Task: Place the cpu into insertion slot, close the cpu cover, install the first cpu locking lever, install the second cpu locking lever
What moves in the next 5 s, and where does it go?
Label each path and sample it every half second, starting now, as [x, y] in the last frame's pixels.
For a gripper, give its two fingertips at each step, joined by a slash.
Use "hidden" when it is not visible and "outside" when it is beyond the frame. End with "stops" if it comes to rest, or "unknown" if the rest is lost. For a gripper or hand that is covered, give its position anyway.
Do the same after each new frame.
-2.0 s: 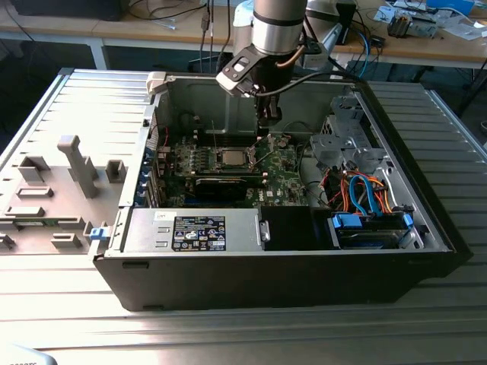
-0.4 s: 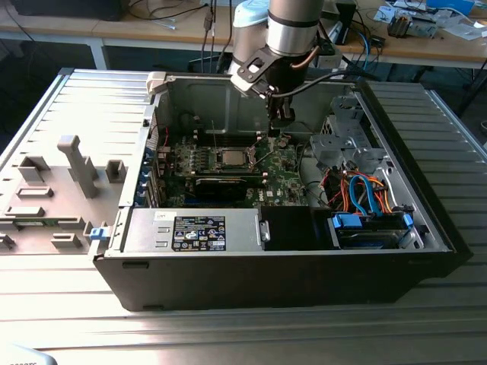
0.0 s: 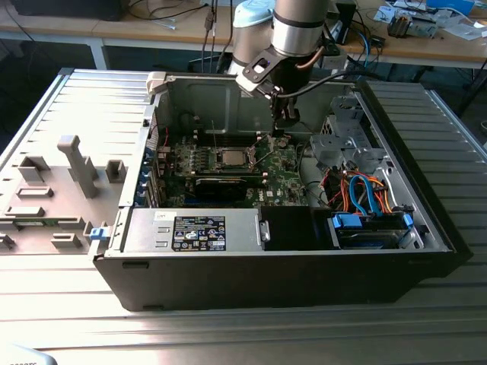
gripper: [277, 139]/[277, 139] [281, 140]/[281, 139] [284, 141]/[284, 141] [286, 141]/[286, 141] [287, 142]/[287, 142] stops

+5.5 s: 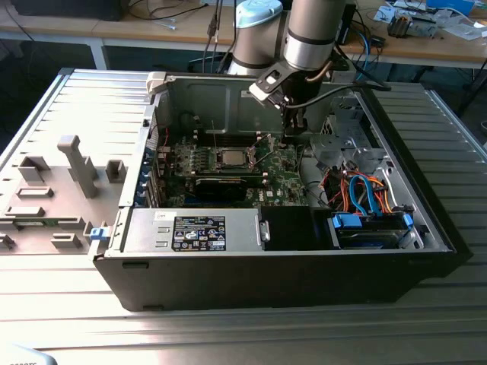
metal CPU socket cover: [260, 150] [259, 149] [258, 149] [256, 148] [253, 148] [248, 149] [242, 152] [235, 155] stops
gripper: [288, 145]/[288, 145] [285, 146]/[284, 146] [277, 146]/[277, 146] [273, 146]/[273, 146] [264, 146]/[264, 146] [259, 146]/[259, 146] [256, 147]/[256, 146] [255, 148]/[254, 148] [251, 149]/[251, 149] [247, 150]/[247, 149] [244, 150]/[244, 150]

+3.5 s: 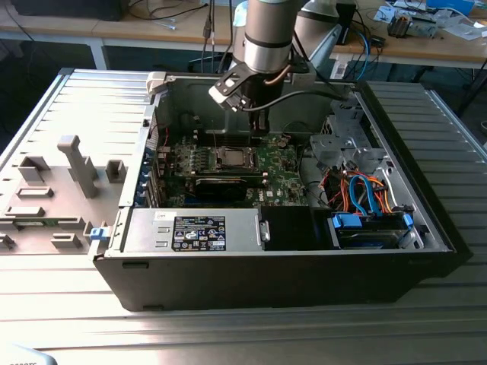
gripper: [255, 148]/[254, 148] [251, 149]/[251, 149] [247, 150]/[247, 149] [244, 150]/[244, 150] [240, 150]/[240, 150] [233, 151]/[233, 151] [229, 154]/[229, 154] [227, 157]/[227, 156] [226, 160]/[226, 159] stops

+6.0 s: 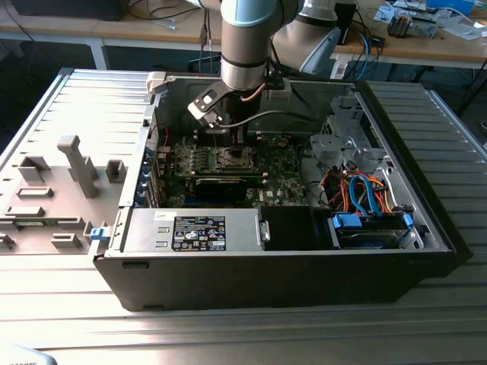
gripper: [236, 160]/[236, 159] [237, 157]/[237, 156] [237, 154]/[237, 154] [238, 147]/[238, 147] stops

